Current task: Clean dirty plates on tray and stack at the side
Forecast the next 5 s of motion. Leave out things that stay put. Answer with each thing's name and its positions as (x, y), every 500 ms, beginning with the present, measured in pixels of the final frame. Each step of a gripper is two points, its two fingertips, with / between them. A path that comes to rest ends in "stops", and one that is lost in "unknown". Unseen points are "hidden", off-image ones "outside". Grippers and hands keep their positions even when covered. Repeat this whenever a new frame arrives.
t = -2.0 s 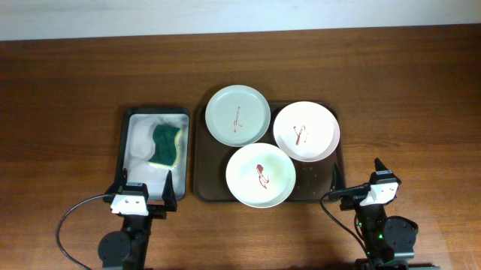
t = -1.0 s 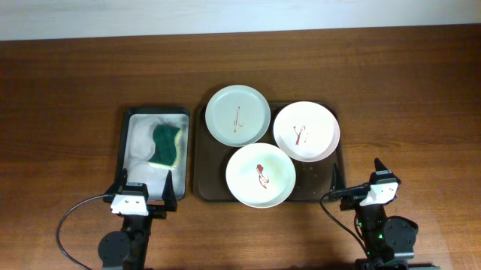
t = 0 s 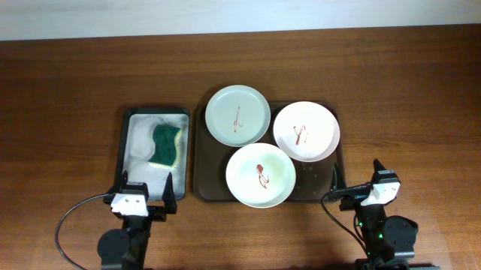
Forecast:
robot's left gripper: (129, 173)/(169, 175) (126, 168)/(167, 169) (129, 164)/(169, 163) (131, 134)/(169, 134) (150, 147)/(174, 146) (158, 149)/(175, 148) (168, 153)/(168, 153) (164, 157)/(164, 157) stops
robot's right gripper: (335, 165)/(373, 162) (337, 161)/(376, 160) (325, 154)/(361, 155) (315, 155)/(347, 157) (315, 155)/(347, 157) (315, 155)/(347, 157) (307, 164)/(338, 165) (291, 179)/(307, 178) (291, 179)/(297, 179) (288, 180)/(293, 180) (293, 179)/(293, 179)

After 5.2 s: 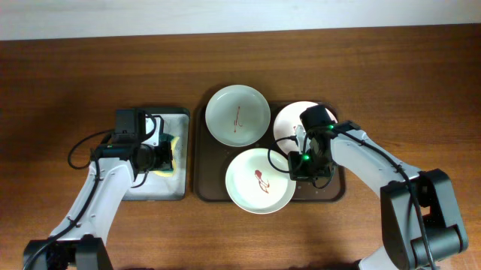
green and yellow sponge: (165, 154) (172, 153) (209, 146) (253, 155) (265, 169) (261, 169) (249, 167) (213, 155) (172, 154) stops
cream plate: (260, 181) (259, 175) (259, 175) (259, 175) (258, 175) (257, 174) (255, 173) (256, 174) (254, 174) (255, 172) (272, 152)
robot's left gripper: (165, 157)/(165, 157) (165, 157)/(165, 157) (216, 146)/(216, 146) (257, 156)/(257, 156) (270, 175)/(270, 175) (260, 173)/(260, 173) (242, 171)/(242, 171) (208, 154)/(208, 154) (169, 154)/(169, 154) (156, 161)/(183, 158) (170, 151)/(173, 151)
robot's right gripper: (293, 179)/(293, 179) (291, 174)/(291, 174) (291, 174)/(291, 174) (291, 174)/(291, 174) (291, 174)/(291, 174) (290, 174)/(290, 174) (288, 174)/(289, 174) (287, 175)/(293, 175) (285, 178)/(286, 178) (288, 174)/(288, 174) (312, 141)/(313, 141)

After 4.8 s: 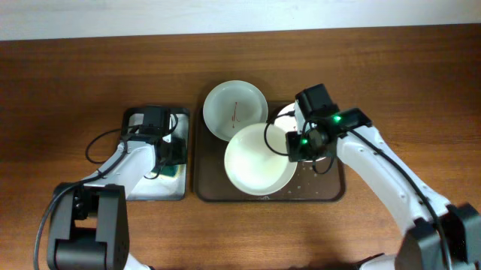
cream plate: (260, 159) (290, 142) (287, 140) (285, 131) (282, 127) (301, 116) (281, 126) (285, 115) (304, 112) (361, 118) (383, 126)
robot's left gripper: (156, 157)/(181, 154) (168, 152)/(178, 151) (165, 164)/(177, 163) (160, 164)/(183, 162) (160, 164)/(184, 162) (163, 163)/(180, 162) (159, 163)/(185, 161) (158, 163)/(185, 160) (162, 161)/(181, 160) (164, 154)/(182, 152) (160, 158)/(185, 155)
robot's right gripper: (296, 150)/(296, 150) (324, 136)/(324, 136) (314, 132)/(314, 132) (314, 123)/(314, 123) (312, 122)/(312, 122) (334, 121)/(334, 121) (310, 120)/(310, 120) (313, 114)/(313, 114) (339, 116)/(339, 116) (407, 134)/(407, 134) (410, 144)/(412, 146)

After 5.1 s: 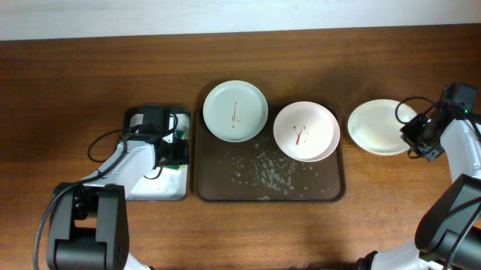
green and yellow sponge: (175, 150) (175, 150) (175, 150) (175, 150) (174, 150) (174, 150) (172, 149) (170, 146) (162, 126) (156, 114) (156, 116)
pale blue-green plate: (235, 111) (235, 111) (235, 111) (237, 117) (240, 134) (244, 150) (246, 158) stops
robot's left gripper: (159, 158)/(186, 155) (159, 158)/(186, 155) (159, 158)/(186, 155) (159, 158)/(186, 155) (159, 158)/(186, 155) (165, 156)/(180, 155) (173, 155)/(173, 155) (168, 149)/(168, 149) (159, 128)/(160, 128) (153, 121)/(154, 121) (153, 121)/(154, 121)
robot's right gripper: (404, 138)/(412, 145) (325, 106)/(340, 109) (262, 106)/(278, 101) (263, 113)/(271, 112) (269, 136)/(270, 136) (278, 156)/(278, 156) stops

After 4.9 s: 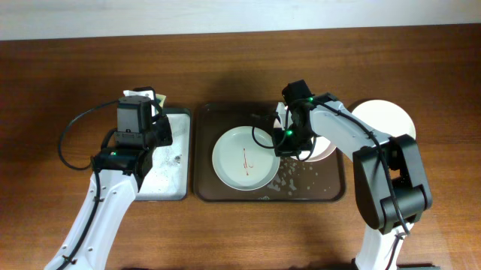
green and yellow sponge: (156, 114) (161, 126) (183, 136) (226, 142) (250, 154) (243, 157) (241, 159) (251, 164) (240, 160) (247, 163) (247, 157)
robot's left gripper: (153, 121)/(154, 121) (158, 141)/(158, 141) (180, 149)/(180, 149) (231, 143)/(232, 143) (255, 160)/(255, 160) (240, 160)/(241, 160) (250, 163)/(250, 163) (250, 167)/(251, 167) (237, 162)/(241, 162) (248, 165)/(250, 165) (239, 164)/(242, 164)

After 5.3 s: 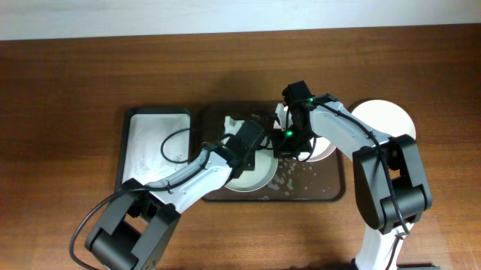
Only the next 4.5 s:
green and yellow sponge: (247, 154) (243, 149) (232, 149) (211, 143) (170, 137) (171, 154) (171, 155) (171, 154) (170, 160) (169, 182)
pale blue-green plate: (244, 160) (244, 160) (244, 160) (249, 154) (259, 139) (252, 135) (253, 128) (254, 124) (255, 120) (259, 118)
robot's left gripper: (234, 154)/(239, 154) (239, 149)/(243, 150) (228, 154)/(229, 154) (201, 144)/(202, 144) (169, 141)/(169, 141) (171, 158)/(172, 158) (160, 151)/(185, 150) (174, 143)/(175, 143) (163, 152)/(182, 151) (158, 173)/(181, 172)
robot's right gripper: (275, 157)/(276, 157) (276, 157)/(276, 157) (275, 157)/(276, 157) (280, 152)/(280, 152) (289, 127)/(289, 127) (274, 123)/(274, 123) (273, 116)/(273, 116) (275, 112)/(275, 112) (275, 112)/(275, 112) (280, 110)/(281, 110)

